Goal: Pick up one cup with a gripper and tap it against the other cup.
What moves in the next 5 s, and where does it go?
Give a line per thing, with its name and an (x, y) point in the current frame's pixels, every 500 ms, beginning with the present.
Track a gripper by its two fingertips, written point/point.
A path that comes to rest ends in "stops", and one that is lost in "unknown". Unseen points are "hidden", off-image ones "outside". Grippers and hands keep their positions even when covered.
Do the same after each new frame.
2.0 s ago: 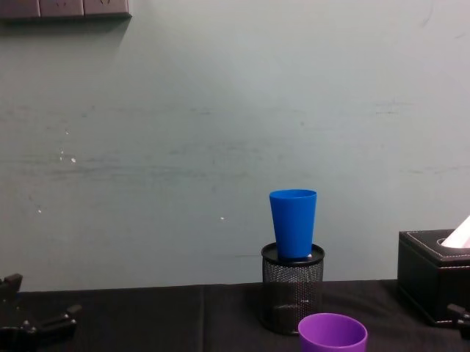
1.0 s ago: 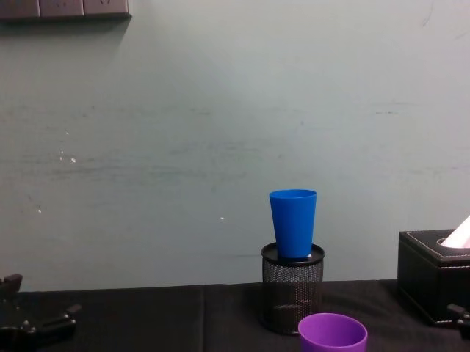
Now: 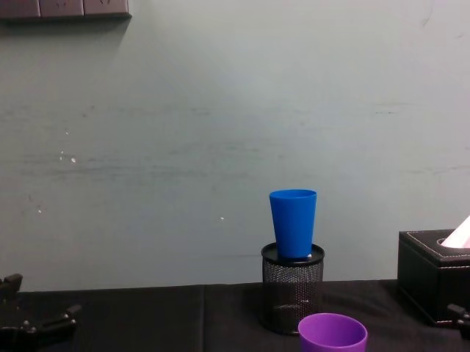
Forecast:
purple cup: (333, 346) (333, 346) (333, 346) (333, 346) (333, 346) (329, 346) (328, 345) (327, 345) (326, 338) (332, 298) (336, 249)
robot's right gripper: (453, 312)/outside (453, 312)/outside outside/(460, 312) outside/(403, 340) outside/(370, 335) outside/(346, 330) outside/(335, 326) outside/(335, 327) outside/(329, 330) (305, 288)/(337, 268) (305, 228)/(337, 215)

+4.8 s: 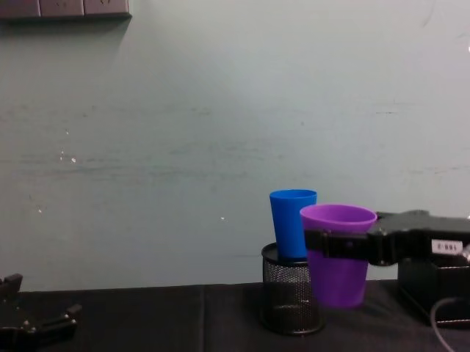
purple cup: (338, 254) (333, 241) (333, 241) (333, 241) (333, 241) (333, 241) (333, 241) (333, 241) (327, 250) (311, 249) (304, 241)
robot's right gripper: (308, 238)/(340, 222) (302, 223)/(334, 210) (303, 222)/(335, 209) (303, 222)/(335, 209) (303, 222)/(335, 209) (303, 222)/(335, 209) (303, 222)/(335, 209) (303, 222)/(335, 209) (298, 235)/(330, 221) (285, 238)/(317, 226) (279, 226)/(310, 216)

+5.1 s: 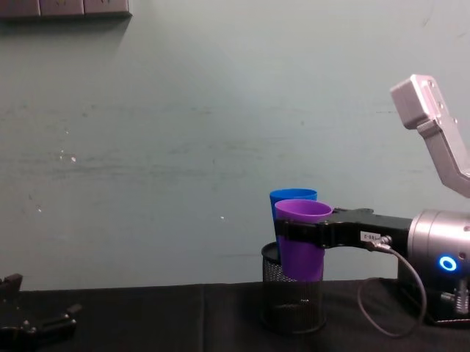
purple cup: (303, 239) (302, 229) stops
robot's right gripper: (278, 225)/(309, 215) (277, 213)/(307, 205) stops

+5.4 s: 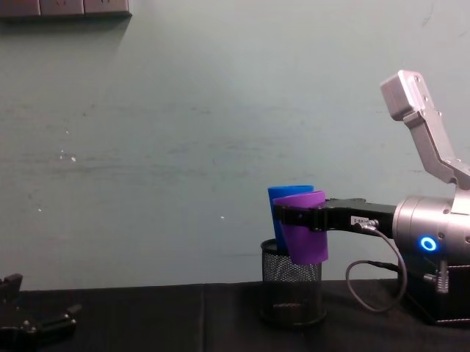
purple cup: (303, 227) (303, 227) (301, 231) (308, 264) (321, 315) (325, 332) (327, 342) (329, 351) stops
robot's right gripper: (276, 211)/(307, 204) (277, 211)/(307, 204) (273, 212)/(304, 205) (277, 232)/(308, 222) (294, 302)/(324, 283) (291, 345)/(321, 322) outside/(324, 334) outside/(330, 330) (285, 336)/(328, 306) (322, 273)/(373, 256) (378, 308)/(436, 298)

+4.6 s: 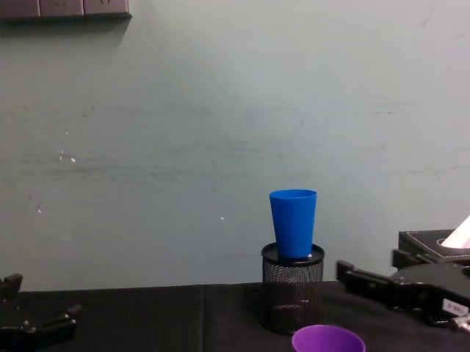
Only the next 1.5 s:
robot's right gripper: (338, 270)/(391, 256) (377, 308)/(436, 298) stops

